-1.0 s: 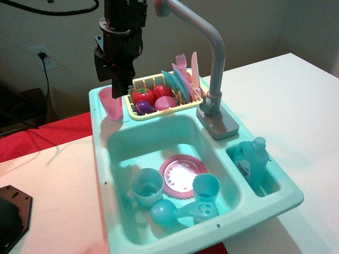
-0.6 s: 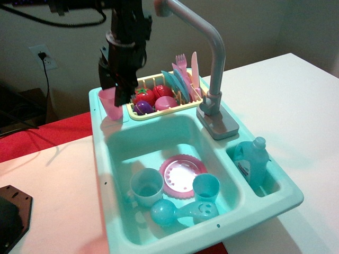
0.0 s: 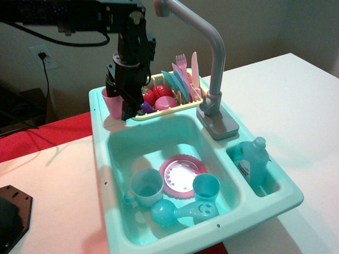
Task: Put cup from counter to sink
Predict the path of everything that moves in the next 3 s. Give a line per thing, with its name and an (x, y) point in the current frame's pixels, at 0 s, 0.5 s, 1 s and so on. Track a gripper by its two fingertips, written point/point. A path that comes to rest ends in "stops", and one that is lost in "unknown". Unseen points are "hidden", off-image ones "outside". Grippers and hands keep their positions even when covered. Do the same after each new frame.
pink plastic cup: (114, 103) (118, 104) (123, 111) (142, 113) (155, 149) (157, 149) (150, 143)
black robot gripper: (124, 120)/(111, 101) (123, 122)/(116, 110) (126, 124)/(123, 119) (144, 129)/(141, 123) (156, 164)/(154, 158) (159, 165)/(156, 159) (153, 159)/(150, 152)

